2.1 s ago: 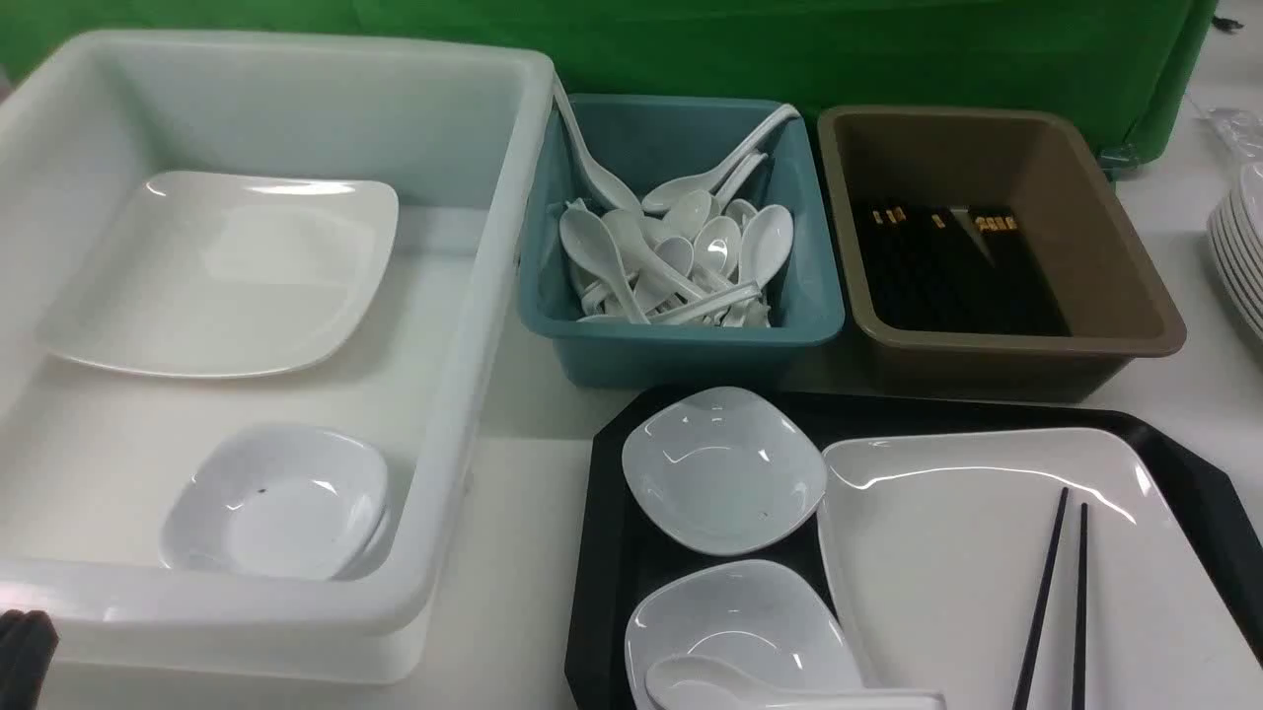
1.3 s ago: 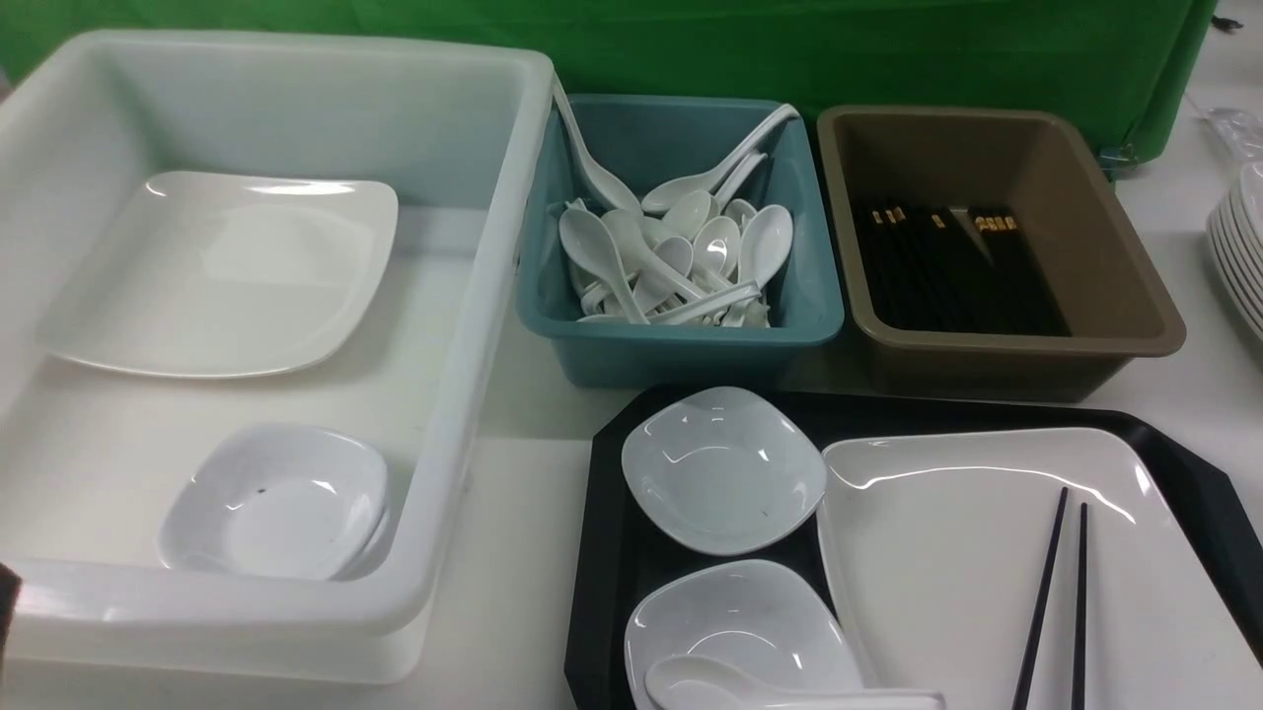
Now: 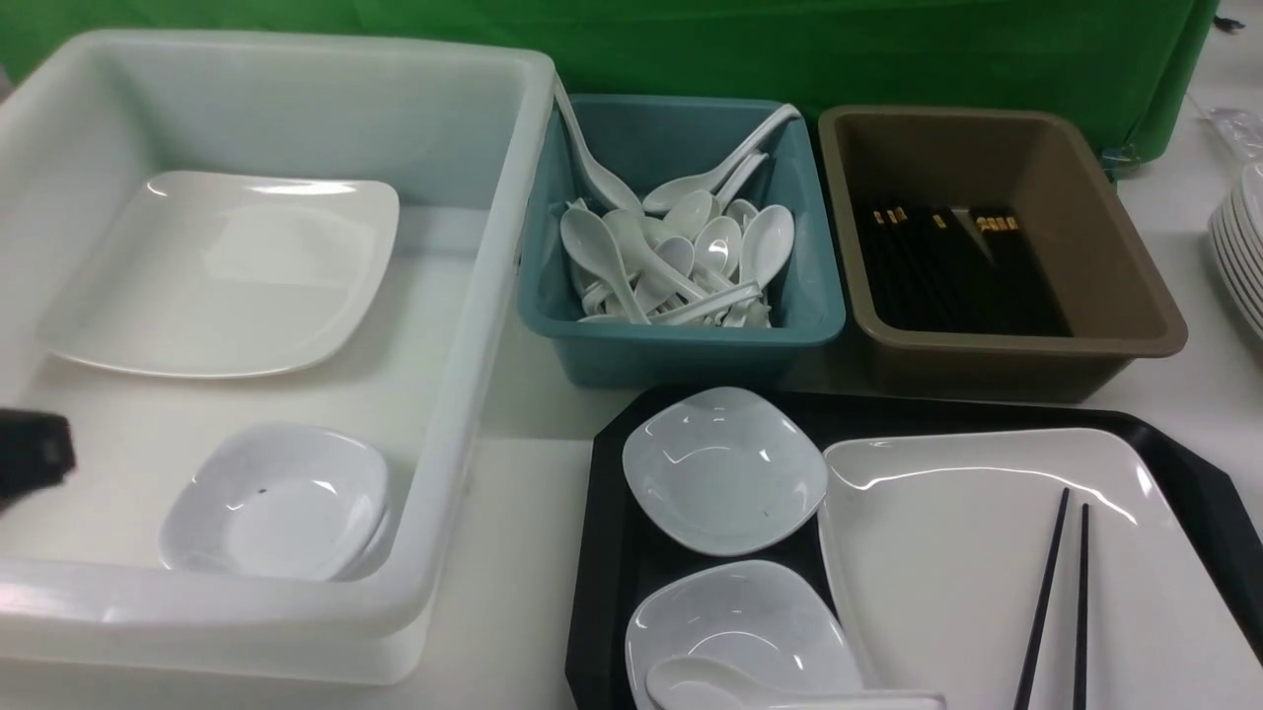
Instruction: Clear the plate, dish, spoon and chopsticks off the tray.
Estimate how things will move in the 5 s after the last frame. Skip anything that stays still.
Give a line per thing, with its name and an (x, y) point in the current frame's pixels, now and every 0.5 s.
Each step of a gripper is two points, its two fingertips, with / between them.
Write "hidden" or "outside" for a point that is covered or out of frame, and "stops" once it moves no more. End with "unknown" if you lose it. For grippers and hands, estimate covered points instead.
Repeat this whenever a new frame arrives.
black chopstick: (1034, 635) (1034, 635) (1063, 634) (1077, 621) (1072, 507) (1022, 103) (1002, 205) (993, 266) (993, 276) stops
black chopstick: (1081, 647) (1081, 647) (1083, 646) (1088, 633) (1082, 519) (1034, 114) (1012, 213) (1002, 271) stops
robot's left gripper: (72, 473)/(76, 473) (92, 474)/(96, 474) (92, 464)/(95, 464) (92, 463)/(96, 463) (96, 461)/(100, 461) (117, 478)/(120, 478) (123, 502)/(126, 502) (125, 502)/(129, 502) (267, 467)/(268, 467) (366, 540)/(366, 540) (391, 573)/(391, 573)
robot's right gripper: (1227, 500)/outside (1045, 563)/(1152, 583) (1011, 585)/(1108, 603) (1047, 593)/(1068, 596) (1059, 453)/(1081, 457) (1012, 22)/(1031, 23) (965, 140)/(1010, 142) (1005, 282)/(1009, 281) (980, 515)/(991, 505) (840, 654)/(877, 567) (840, 696)/(865, 618)

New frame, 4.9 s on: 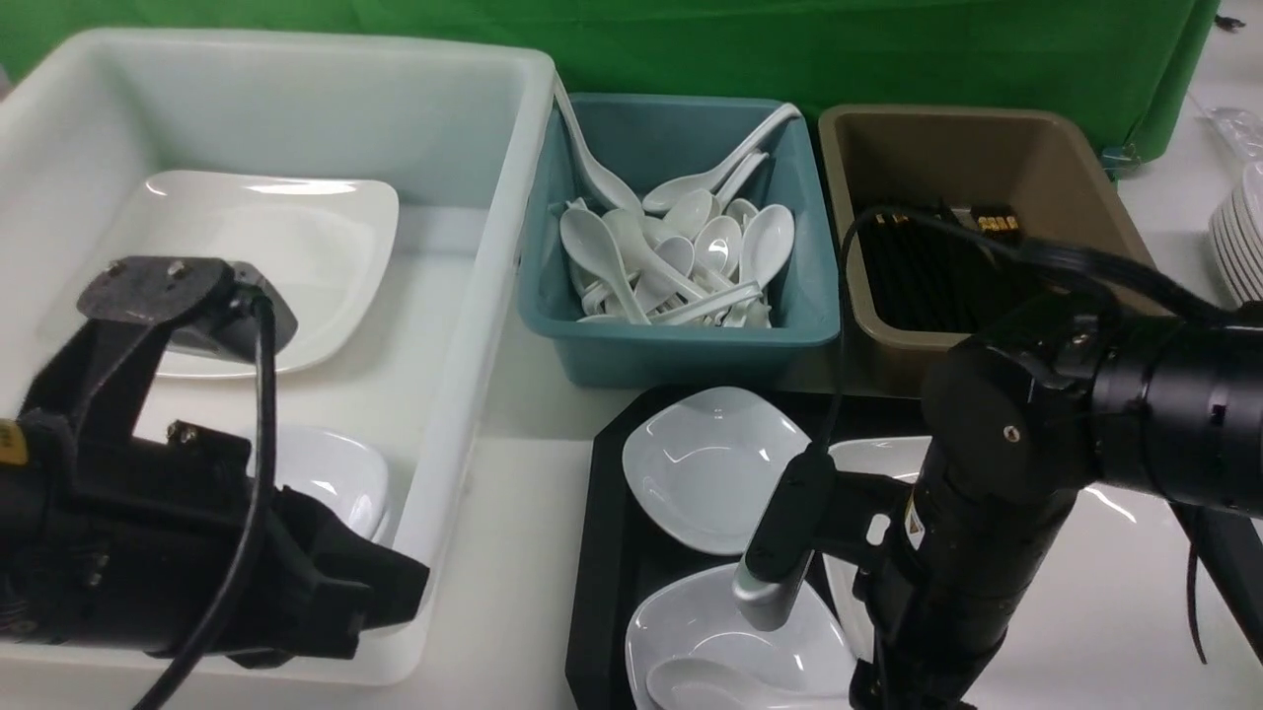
white soup spoon: (778, 694) (789, 647) (743, 164) (653, 233) stops
small white dish: (744, 657) (744, 657) (744, 657) (744, 657) (744, 657) (744, 657) (744, 658) (743, 668) (722, 653) (697, 493) (386, 268)
robot's left gripper: (393, 573)/(393, 573) (384, 569)/(384, 569) (369, 565)/(369, 565) (369, 559)/(369, 559) (573, 505)/(573, 505) (689, 554)/(705, 568) (661, 554)/(712, 613) (667, 605)/(683, 623) (665, 590)/(671, 596) (672, 476)/(674, 478) (186, 219)/(190, 219)
robot's right gripper: (843, 702)/(870, 615) (860, 668)/(868, 643) (800, 162)/(819, 144) (741, 204)/(801, 168) outside outside outside outside outside outside outside

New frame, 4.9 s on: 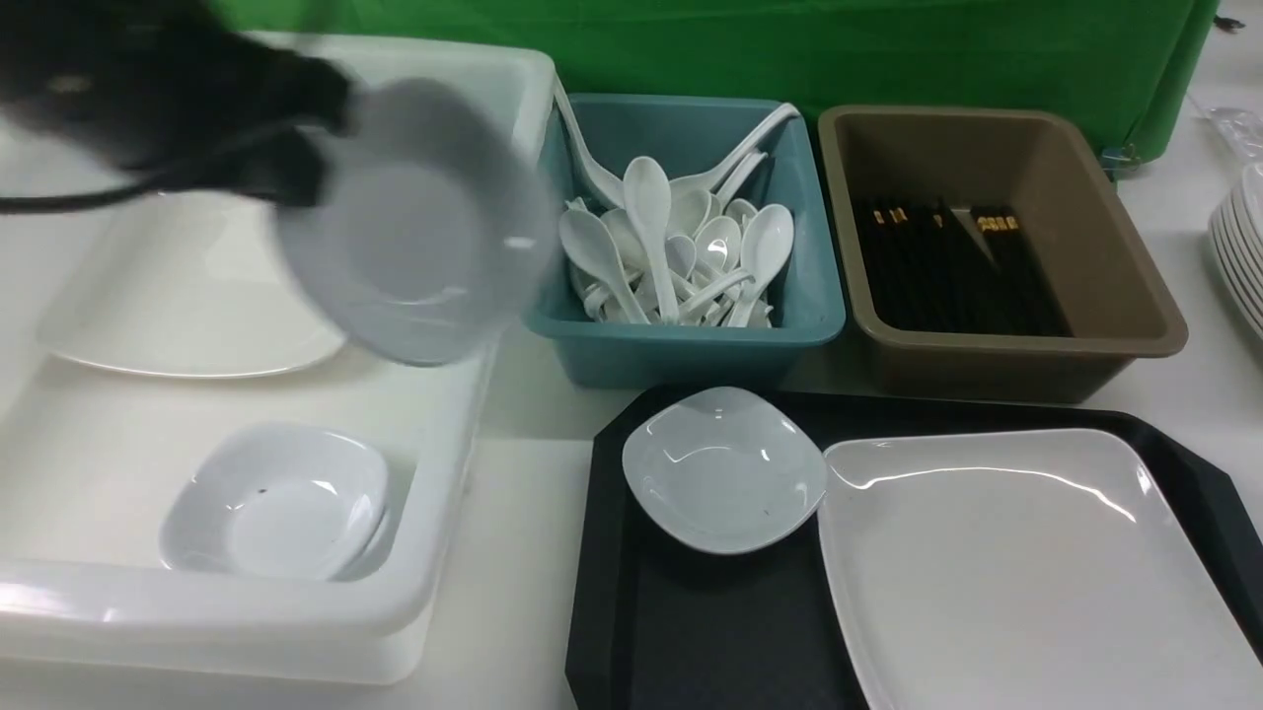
small white dish: (416, 223) (264, 450) (274, 501) stops
small white dish: (724, 469) (724, 469) (724, 469) (724, 469) (724, 469) (723, 465) (705, 458) (592, 412) (367, 302) (260, 389) (263, 487)
robot's left gripper: (293, 181)/(297, 182) (155, 436)/(160, 435) (68, 362)/(146, 355) (603, 309)/(605, 310) (730, 481)/(763, 537) (747, 497)/(779, 556) (758, 511)/(765, 524) (789, 434)/(791, 437) (502, 144)/(506, 145) (332, 375)/(336, 376) (290, 375)/(350, 392)

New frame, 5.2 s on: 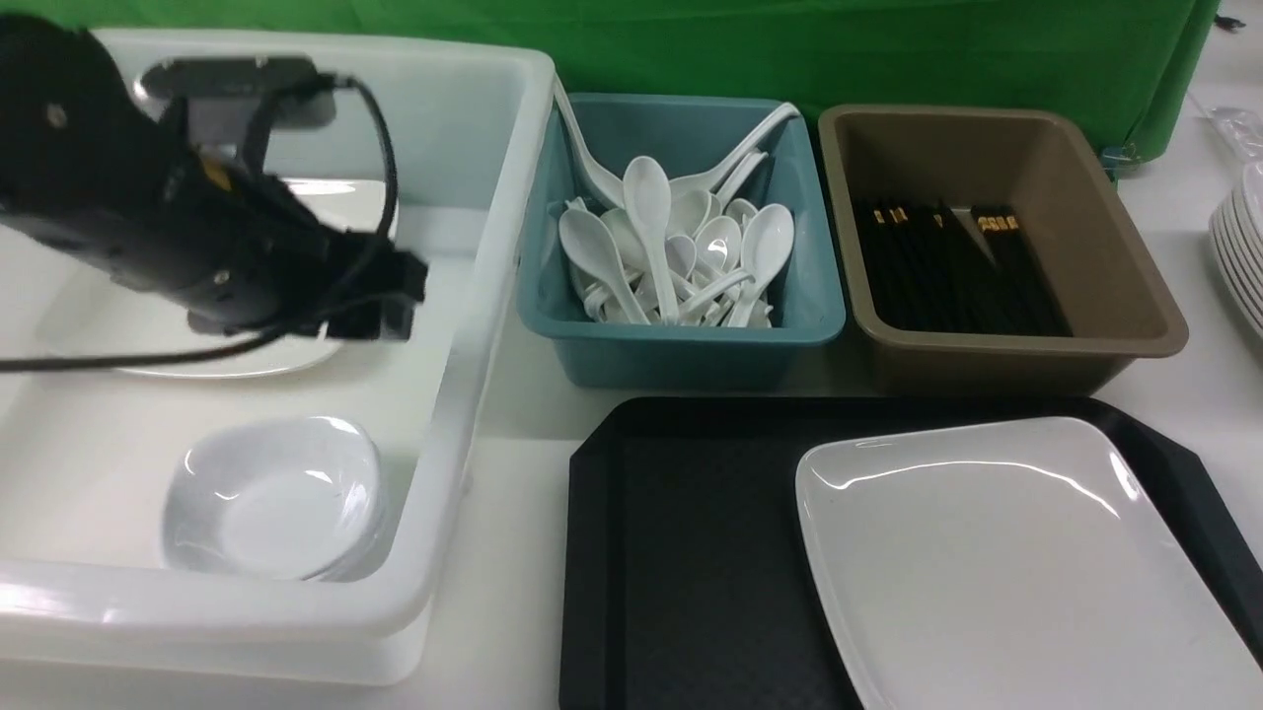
large white rectangular plate: (1026, 590) (1026, 590) (1032, 595) (1040, 602) (1048, 609) (969, 554) (851, 460) (619, 172) (244, 67) (166, 162) (186, 215)
robot's left gripper: (344, 293)/(415, 302) (816, 370)/(820, 370) (784, 441)/(848, 452) (809, 486)/(877, 499) (847, 498)/(862, 501) (854, 352)/(856, 353) (762, 245)/(765, 247) outside outside outside (22, 227)/(26, 223)

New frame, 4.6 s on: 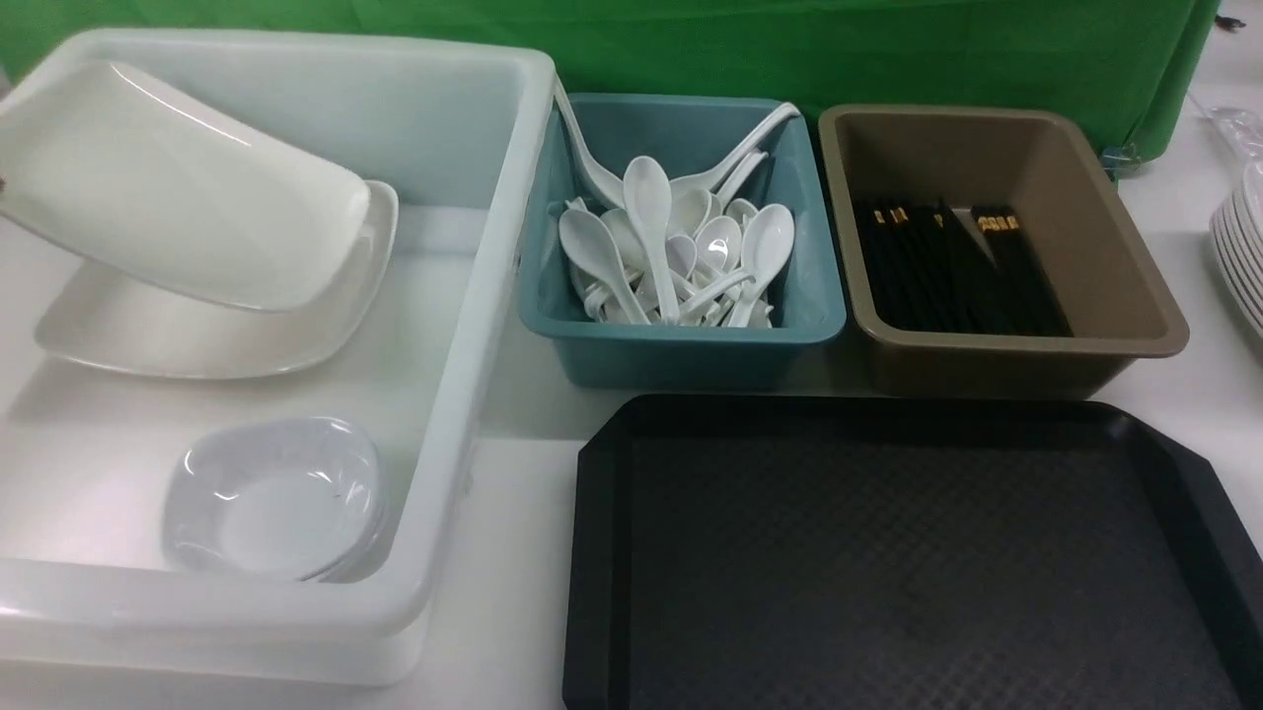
large white rectangular plate: (174, 187) (189, 222) (205, 256) (214, 260) (224, 263) stops
robot's left gripper: outside (21, 242)/(34, 231) outside/(52, 226) outside/(37, 193) (270, 17)/(270, 17) (251, 428)/(251, 428) (99, 527)/(101, 528) (95, 524)/(97, 525) (5, 553)/(8, 554) (26, 638)/(28, 639) (26, 638)/(28, 639)

